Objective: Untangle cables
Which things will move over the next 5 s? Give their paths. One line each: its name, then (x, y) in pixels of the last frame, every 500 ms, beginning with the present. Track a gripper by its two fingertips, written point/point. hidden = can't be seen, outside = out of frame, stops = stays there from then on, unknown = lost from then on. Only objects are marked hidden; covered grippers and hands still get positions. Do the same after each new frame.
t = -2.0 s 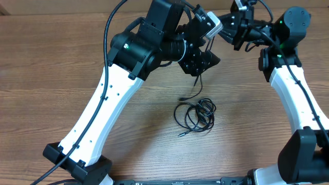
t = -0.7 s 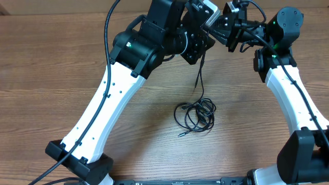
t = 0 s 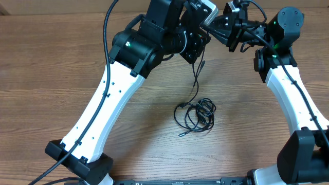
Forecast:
short black USB cable: (198, 66) (199, 64) (191, 53) (173, 45) (155, 37) (136, 39) (117, 41) (91, 45) (88, 57) (86, 62) (86, 62)
robot's left gripper: (208, 39)/(208, 39) (210, 35)/(210, 35) (191, 23)/(191, 23) (159, 4)/(159, 4) outside outside (90, 4)/(90, 4) (44, 24)/(44, 23) (20, 52)/(40, 37) (31, 57)/(51, 43) (41, 68)/(59, 57)
robot's right gripper: (202, 25)/(202, 25) (205, 19)/(202, 30) (236, 5)/(224, 29) (264, 9)/(251, 32) (263, 13)/(252, 30) stops

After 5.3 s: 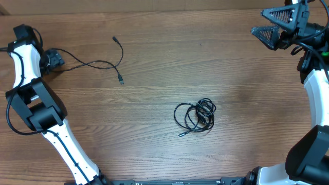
short black USB cable: (86, 62) (85, 64) (84, 65) (84, 65) (84, 65) (84, 65) (81, 67) (72, 69) (67, 70) stops
robot's left gripper: (43, 76)/(59, 66) (40, 74)/(42, 73) (25, 77)/(25, 77) (27, 66)/(37, 57) (35, 73)/(47, 64) (36, 77)/(44, 71) (33, 78)/(33, 78) (19, 82)/(20, 82) (1, 68)/(14, 48) (42, 18)/(58, 3) (106, 22)/(132, 18)
robot's right gripper: (263, 14)/(252, 29) (263, 14)/(252, 29) (263, 14)/(252, 29) (258, 15)/(248, 29) (258, 15)/(248, 29) (259, 14)/(248, 29) (259, 14)/(248, 29) (259, 14)/(248, 28) (255, 14)/(245, 29) stops

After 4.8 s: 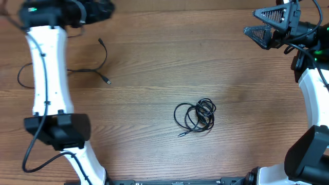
robot's left gripper: (94, 16)/(116, 9) (119, 29)/(145, 29) (124, 33)/(150, 34) stops

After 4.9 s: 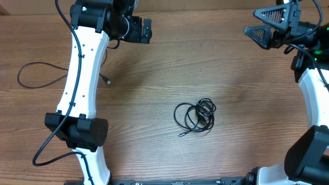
robot's left gripper: (124, 34)/(150, 35) (124, 34)/(150, 35) (125, 35)/(151, 36) (128, 45)/(154, 45) (133, 49)/(156, 49) (129, 46)/(155, 48) (121, 39)/(149, 39) (119, 38)/(147, 38) (115, 38)/(144, 37) (84, 37)/(111, 30) (37, 63)/(60, 49)
robot's right gripper: (255, 14)/(245, 29) (255, 14)/(245, 29) (255, 14)/(245, 29) (255, 14)/(245, 29) (255, 16)/(246, 28) (276, 27)/(268, 25) outside outside/(327, 29) (303, 44)/(307, 66) (299, 52)/(316, 74) (287, 53)/(305, 74)

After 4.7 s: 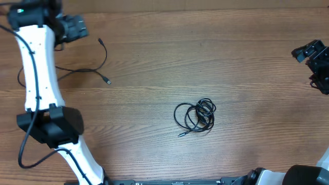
short black USB cable: (67, 70) (67, 70) (67, 70) (67, 70) (67, 70) (67, 70) (68, 70) (61, 67) (53, 61) (56, 63) (56, 63)
robot's left gripper: (57, 45)/(82, 34) (29, 77)/(49, 61) (9, 83)/(29, 69) (11, 89)/(29, 75) (14, 88)/(20, 83) (18, 84)/(21, 81) (20, 84)/(23, 82) (14, 78)/(14, 78) outside/(6, 51) (17, 79)/(33, 62) (67, 71)/(83, 55)
robot's right gripper: (294, 53)/(311, 75) (283, 52)/(301, 73) (281, 54)/(299, 74) (281, 55)/(299, 76) (280, 56)/(298, 77) (280, 58)/(298, 79) (279, 59)/(297, 80) (279, 59)/(297, 80) stops

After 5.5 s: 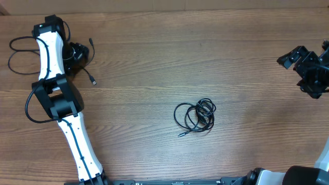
short black USB cable: (56, 63) (54, 64) (55, 54) (56, 48) (56, 48) (56, 48) (57, 47) stops
robot's left gripper: (75, 75)/(86, 60) (74, 69)/(75, 67) (73, 54)/(73, 54) (72, 55)/(78, 42) (75, 72)/(84, 60) (81, 64)/(85, 59) (87, 55)/(90, 52) (87, 50)/(94, 40) (90, 35)/(102, 21) (152, 53)/(172, 48) (143, 48)/(169, 47)
robot's right gripper: (279, 61)/(298, 82) (280, 61)/(298, 82) (279, 61)/(298, 82) (279, 62)/(298, 82) (279, 62)/(298, 83) (279, 63)/(298, 83) (279, 63)/(298, 83) (279, 63)/(298, 83) (277, 63)/(296, 84) (274, 65)/(292, 87) (273, 68)/(291, 90)

